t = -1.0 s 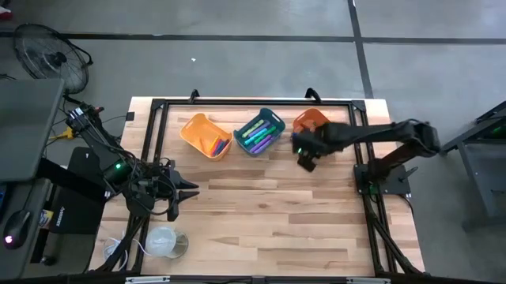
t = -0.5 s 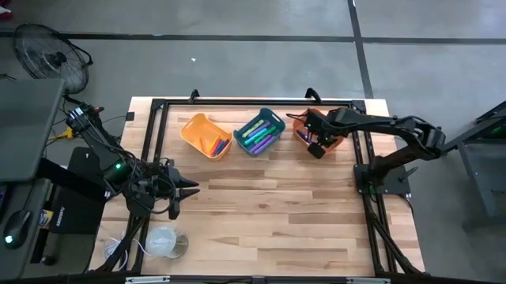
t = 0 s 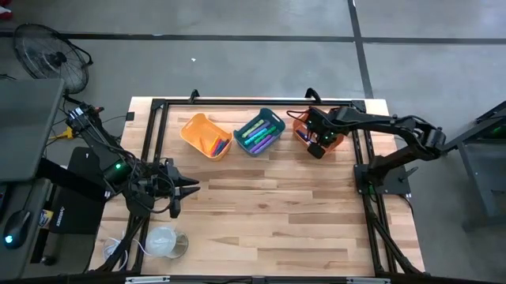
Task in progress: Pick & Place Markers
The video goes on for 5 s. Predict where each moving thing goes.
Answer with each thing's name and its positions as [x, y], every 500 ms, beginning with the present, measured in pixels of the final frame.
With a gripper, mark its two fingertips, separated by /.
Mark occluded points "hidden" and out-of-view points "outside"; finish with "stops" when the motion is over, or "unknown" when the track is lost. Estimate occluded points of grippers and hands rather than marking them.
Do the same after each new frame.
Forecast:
robot's left gripper: [199, 183]/[200, 188] [199, 177]/[201, 182] [198, 167]/[200, 171] [205, 152]/[208, 156] [198, 143]/[201, 146] [208, 149]/[209, 152] [213, 141]/[214, 144] [200, 140]/[200, 141] stops
robot's right gripper: [321, 143]/[321, 143] [314, 138]/[314, 137] [312, 130]/[312, 130] [325, 132]/[325, 132] [322, 138]/[322, 138] [319, 141]/[319, 141] [312, 143]/[312, 143] [314, 143]/[314, 143] [314, 141]/[314, 141] [314, 144]/[314, 144] [316, 152]/[316, 152]

